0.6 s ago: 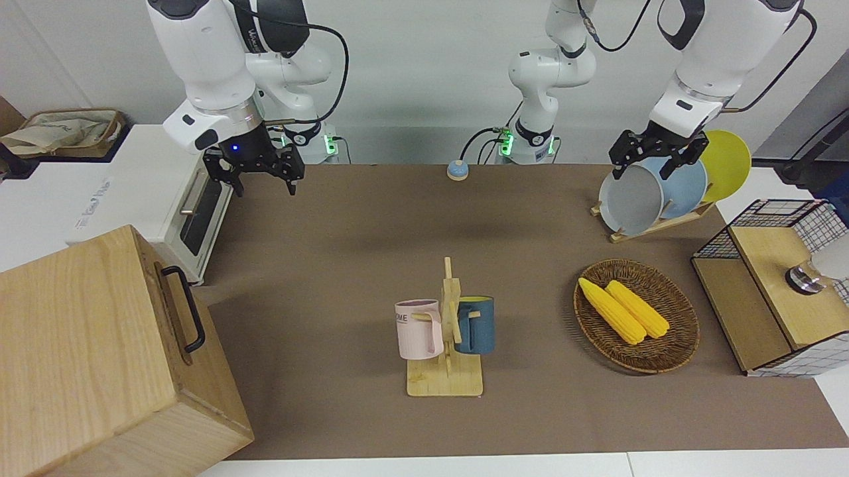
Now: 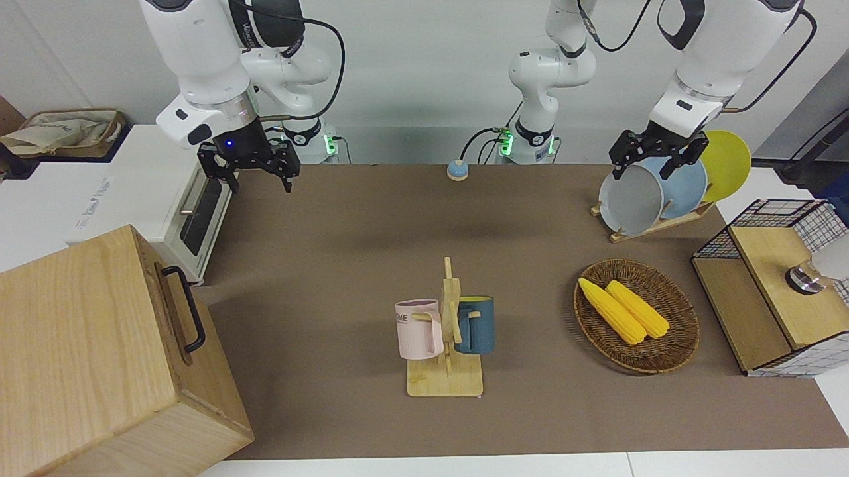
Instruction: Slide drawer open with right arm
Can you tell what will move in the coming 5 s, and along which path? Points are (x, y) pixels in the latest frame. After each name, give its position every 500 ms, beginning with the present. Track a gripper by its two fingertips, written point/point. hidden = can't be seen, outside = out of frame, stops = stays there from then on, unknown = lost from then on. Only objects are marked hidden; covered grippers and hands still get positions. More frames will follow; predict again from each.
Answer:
wooden drawer with black handle: (170, 322) (170, 322) (170, 322) (170, 322) (170, 322) (170, 322) (170, 322) (170, 322) (173, 321) (187, 317) (210, 309)
robot's right gripper: (240, 190)/(288, 189) (235, 190)/(284, 190) (213, 189)/(267, 195) (208, 201)/(262, 214) (201, 239)/(246, 253) (206, 273)/(238, 289) (187, 296)/(207, 314) (176, 305)/(188, 317) (178, 312)/(183, 316) (204, 299)/(209, 303) (263, 273)/(266, 278)

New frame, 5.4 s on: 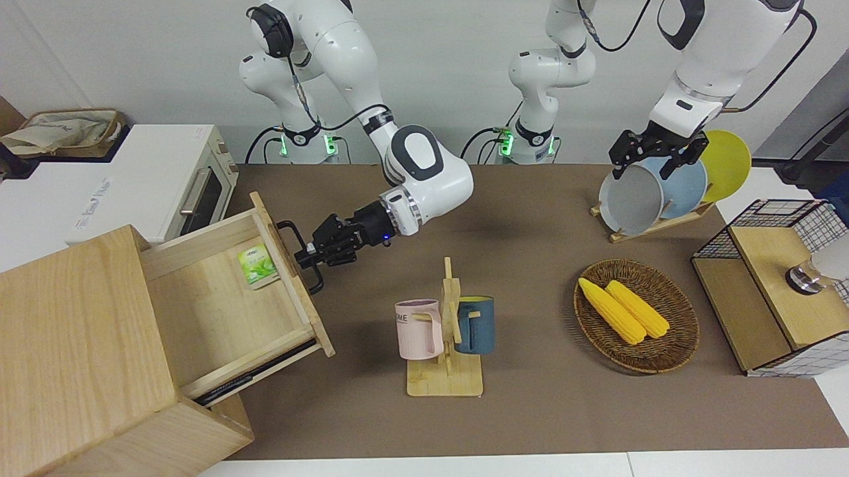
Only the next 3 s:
wooden drawer with black handle: (228, 302) (234, 300) (239, 298) stops
robot's right gripper: (296, 260)/(299, 264) (326, 246)/(329, 251) (335, 236)/(342, 251) (344, 227)/(360, 251) (343, 191)/(377, 211) (296, 160)/(343, 172) (226, 180)/(275, 179)

